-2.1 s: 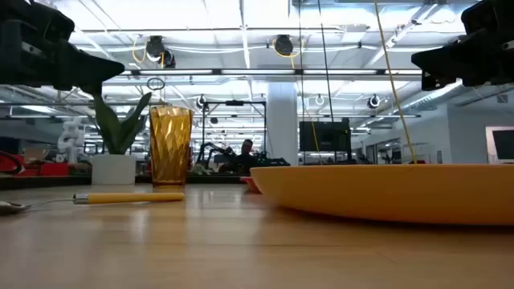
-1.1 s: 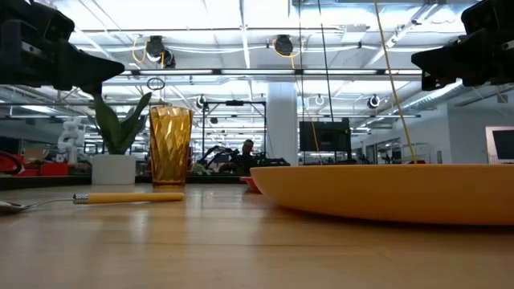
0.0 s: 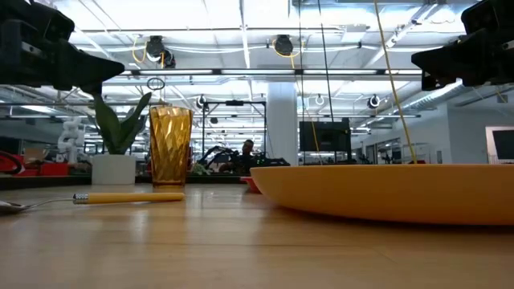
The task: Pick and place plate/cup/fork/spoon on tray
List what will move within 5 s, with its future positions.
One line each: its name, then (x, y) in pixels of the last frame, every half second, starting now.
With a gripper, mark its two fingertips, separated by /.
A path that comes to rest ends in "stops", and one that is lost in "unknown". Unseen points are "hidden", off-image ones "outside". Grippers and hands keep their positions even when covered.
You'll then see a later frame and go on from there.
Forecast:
robot's left gripper: (123, 68)/(122, 67) (123, 68)/(122, 67) (123, 68)/(122, 67) (121, 30)/(120, 28) outside outside outside (178, 17)/(177, 16) (173, 54)/(171, 53) (173, 85)/(167, 85) (172, 108)/(168, 111)
robot's right gripper: (418, 67)/(418, 67) (418, 67)/(418, 67) (418, 67)/(418, 67) (418, 66)/(418, 66) (417, 52)/(417, 52) (416, 39)/(416, 39) (416, 33)/(416, 33) (414, 39)/(414, 39) (410, 46)/(410, 46) (408, 53)/(408, 53) (407, 54)/(407, 54)

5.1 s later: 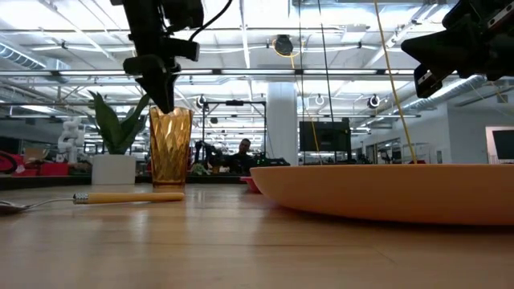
amber faceted cup: (170, 148) (173, 144) (199, 113) (232, 71) (261, 40) (278, 60) (275, 120) (272, 143) (271, 145) stops
robot's left gripper: (172, 111)/(168, 113) (171, 116)/(170, 116) (189, 92)/(189, 92) (224, 40)/(224, 40) (243, 17)/(243, 17) (270, 44)/(270, 45) (269, 105)/(268, 106) (262, 119)/(261, 119) stops
robot's right gripper: (407, 54)/(407, 54) (407, 56)/(407, 56) (406, 53)/(406, 53) (404, 68)/(404, 68) (403, 76)/(403, 76) (402, 81)/(402, 81) (400, 93)/(400, 93) (399, 97)/(399, 97) stops

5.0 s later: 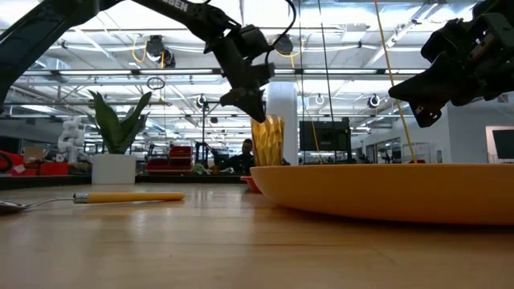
robot's left gripper: (263, 118)/(261, 119) (265, 117)/(263, 119) (266, 116)/(265, 118) (272, 114)/(272, 115) (274, 110)/(274, 111) (271, 95)/(270, 94) (271, 140)/(271, 141) (272, 154)/(272, 156) (267, 156)/(267, 158) (241, 124)/(243, 124) (218, 110)/(219, 109)
robot's right gripper: (399, 97)/(399, 97) (399, 97)/(399, 97) (399, 97)/(399, 97) (399, 97)/(399, 97) (399, 97)/(399, 97) (399, 98)/(399, 98) (404, 92)/(404, 92) (403, 87)/(403, 87) (403, 86)/(403, 86) (429, 52)/(429, 52) outside/(475, 0)

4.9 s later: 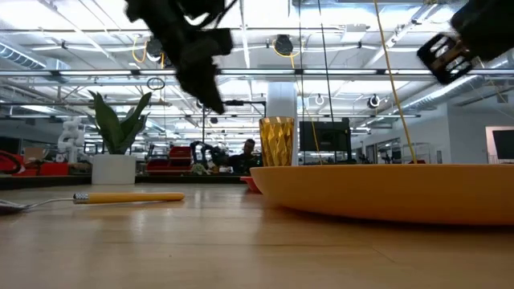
orange plate: (426, 192) (426, 192) (426, 192) (426, 192) (426, 188) (421, 155) (393, 85) (372, 55) (366, 61) (362, 100) (357, 120)
robot's left gripper: (222, 113)/(224, 112) (212, 99)/(212, 96) (215, 62)/(214, 55) (221, 52)/(220, 45) (224, 48)/(223, 41) (224, 48)/(223, 40) (222, 48)/(220, 40) stops
robot's right gripper: (461, 11)/(458, 15) outside outside outside outside outside outside outside outside (404, 75)/(404, 75) (371, 96)/(371, 96)

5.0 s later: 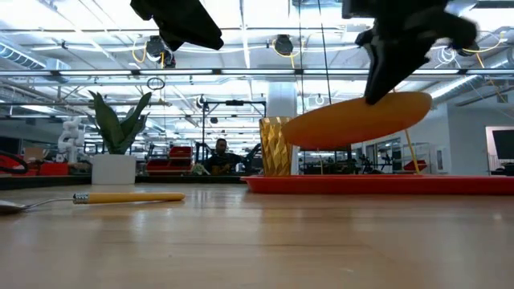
orange plate: (357, 120) (357, 146) (351, 164) (347, 170) (345, 169) (345, 171) (345, 175) stops
robot's left gripper: (221, 46)/(218, 38) (218, 49)/(216, 42) (217, 50)/(215, 43) (218, 49)/(215, 43) (218, 50)/(215, 43) (218, 50)/(215, 43) (218, 47)/(216, 39) (221, 33)/(218, 24) (227, 34)/(225, 25) stops
robot's right gripper: (371, 96)/(371, 96) (358, 127)/(358, 127) (355, 152)/(355, 152) (352, 157)/(352, 157) (348, 155)/(348, 155) (348, 156)/(348, 154) (351, 118)/(354, 120) (425, 75)/(422, 90) outside outside outside

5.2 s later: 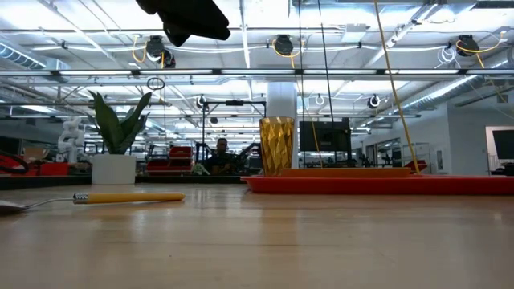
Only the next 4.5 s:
red-handled fork: hidden hidden hidden (405, 117) (366, 102) (348, 93) (336, 91) (329, 76) (324, 56) (287, 10)
robot's left gripper: (228, 36)/(226, 28) (228, 37)/(227, 28) (251, 34)/(250, 26) (293, 81)/(295, 65) (302, 118)/(318, 90) (308, 109)/(318, 90) (310, 108)/(311, 105) (310, 105)/(311, 104) (305, 83)/(306, 82) (282, 31)/(283, 31)
robot's right gripper: outside outside (512, 112)/(508, 112) (407, 106)/(405, 105) (376, 93)/(374, 91) (355, 82)/(353, 80) (351, 83)/(349, 81) (343, 63)/(340, 57) (344, 8)/(350, 16) outside

